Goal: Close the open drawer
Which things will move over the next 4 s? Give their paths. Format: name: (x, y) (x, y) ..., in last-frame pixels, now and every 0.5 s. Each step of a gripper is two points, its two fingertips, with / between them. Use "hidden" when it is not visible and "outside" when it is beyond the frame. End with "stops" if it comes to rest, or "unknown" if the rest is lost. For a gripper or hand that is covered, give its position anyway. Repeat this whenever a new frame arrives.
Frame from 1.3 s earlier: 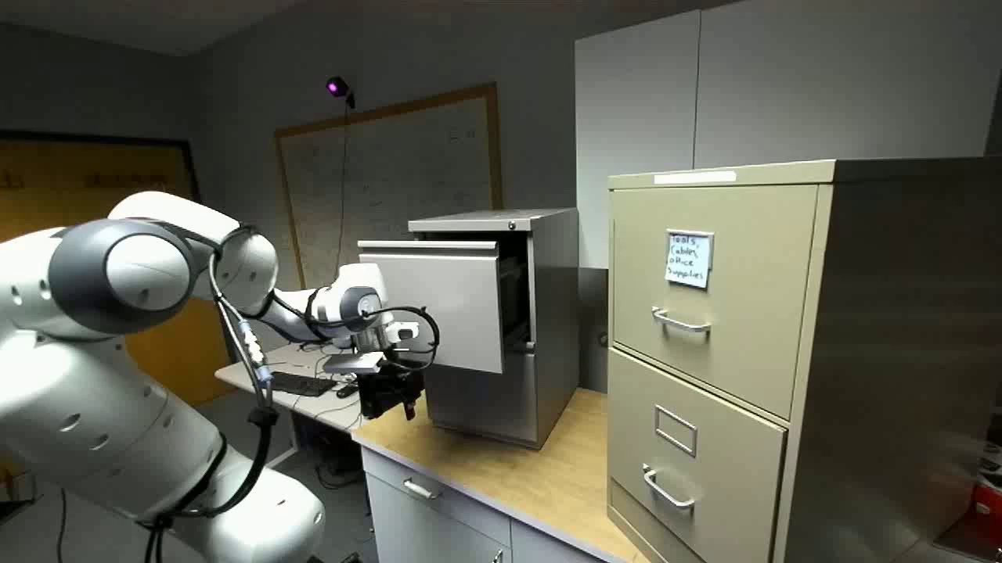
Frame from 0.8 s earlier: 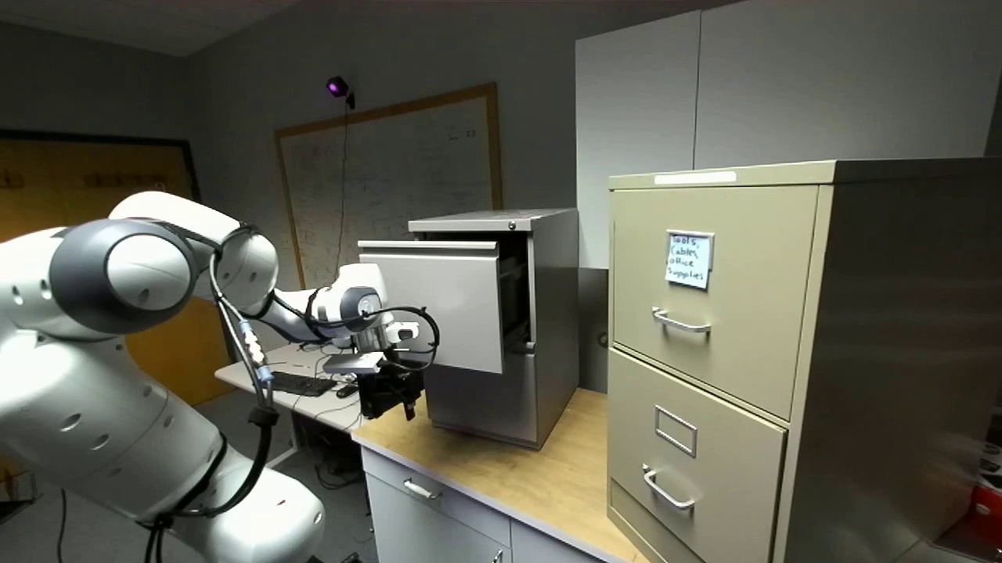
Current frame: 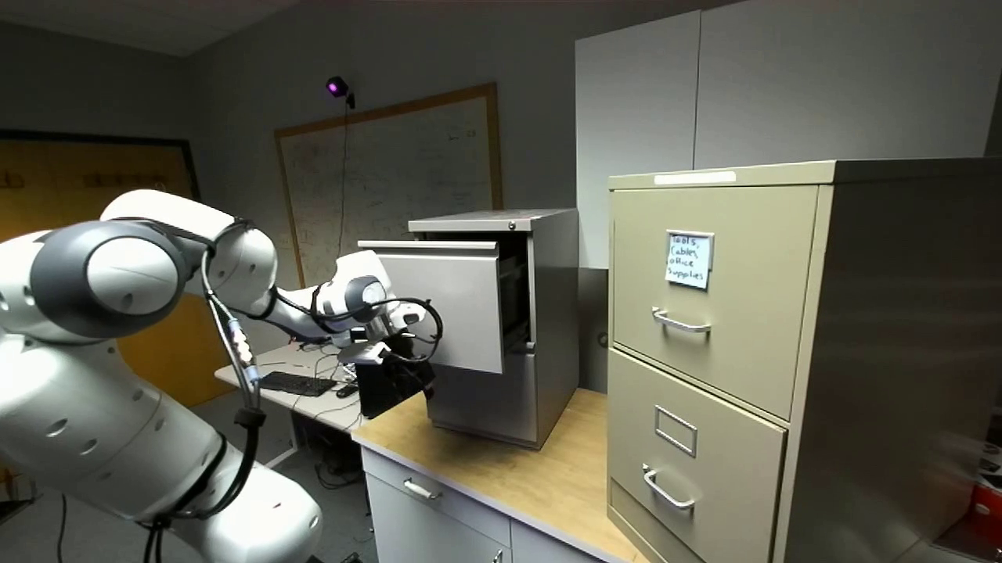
gray metal drawer: (441, 303) (441, 303) (441, 303) (441, 303) (442, 303) (448, 300) (459, 295) (468, 291) (474, 288)
gripper: (431, 396)/(406, 394) (426, 352)/(409, 348) (415, 305)/(410, 304) (413, 263)/(412, 263) (405, 244)/(404, 244) (408, 253)/(407, 253) (421, 254)/(420, 254) (433, 251)/(433, 251) (440, 254)/(439, 253)

